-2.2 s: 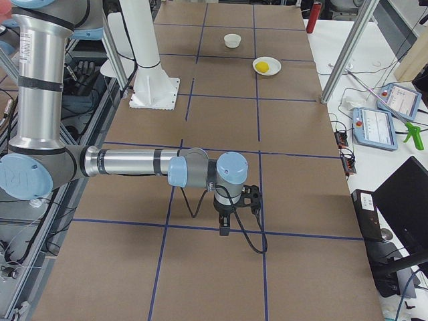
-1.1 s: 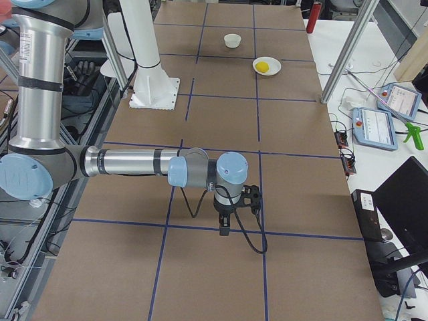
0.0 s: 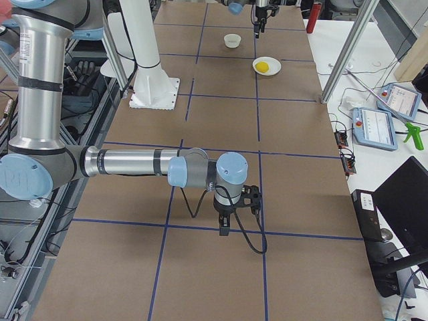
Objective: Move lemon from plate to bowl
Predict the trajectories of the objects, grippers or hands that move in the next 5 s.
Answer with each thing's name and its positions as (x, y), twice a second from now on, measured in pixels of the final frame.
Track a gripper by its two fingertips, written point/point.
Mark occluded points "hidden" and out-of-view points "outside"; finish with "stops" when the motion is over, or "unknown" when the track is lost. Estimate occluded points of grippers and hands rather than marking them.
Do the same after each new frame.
yellow lemon: (262, 67) (262, 67) (262, 67) (262, 67) (263, 67) (266, 59) (264, 48) (256, 34) (247, 30) (242, 31) (237, 33)
right gripper: (257, 37)/(262, 32) (263, 56)/(266, 50) (262, 64)/(265, 57) (261, 70)/(263, 63) (261, 72)/(263, 65) (265, 64)/(267, 58) (263, 53)/(265, 47) (256, 39)/(257, 33) (246, 35)/(247, 29) (241, 36)/(242, 30) (237, 37)/(237, 31)

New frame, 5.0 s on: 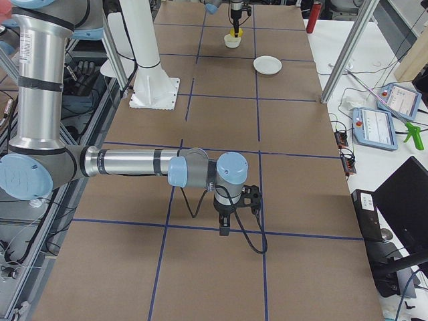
right gripper: (236, 37)/(236, 31) (236, 33)/(236, 27) (236, 28)/(237, 22) (236, 24)/(237, 18) outside outside outside outside outside outside outside

